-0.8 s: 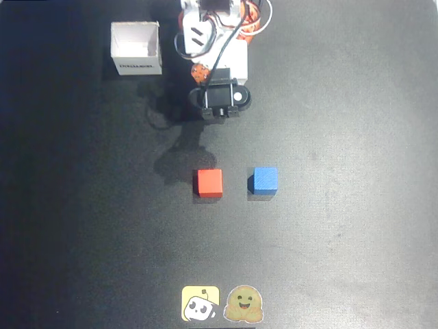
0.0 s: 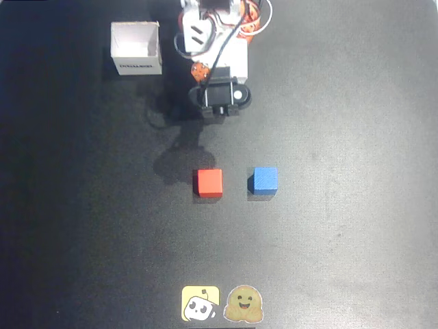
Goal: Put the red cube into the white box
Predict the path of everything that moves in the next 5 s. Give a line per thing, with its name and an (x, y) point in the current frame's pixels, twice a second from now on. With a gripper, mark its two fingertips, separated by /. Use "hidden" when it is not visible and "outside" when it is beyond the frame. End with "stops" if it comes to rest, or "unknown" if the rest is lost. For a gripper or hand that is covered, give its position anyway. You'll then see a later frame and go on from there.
red cube: (210, 183) (210, 183) (210, 183) (210, 183) (210, 183) (213, 184) (211, 170) (201, 131) (165, 90) (137, 53) (138, 37)
orange and white gripper: (218, 106)/(224, 106) (216, 114)/(224, 114) (194, 155)/(220, 155) (191, 168)/(226, 167) (188, 182)/(231, 180) (196, 187)/(229, 186) (197, 174)/(224, 175) (191, 129)/(215, 142) (153, 84)/(164, 103) (129, 46)/(133, 68) (130, 31)/(133, 52)

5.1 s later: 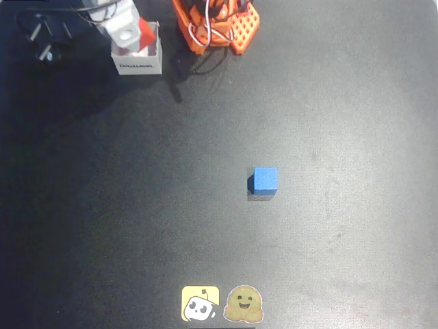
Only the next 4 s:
red cube: (140, 35) hidden hidden hidden hidden (135, 49) stops
orange and white gripper: (131, 29)/(135, 50) (126, 54)/(132, 70) (121, 79)/(128, 91) (116, 105)/(125, 111) (169, 114)/(177, 118) (222, 124)/(228, 124) (222, 120)/(229, 119) (223, 115)/(229, 115) (223, 112)/(230, 111)

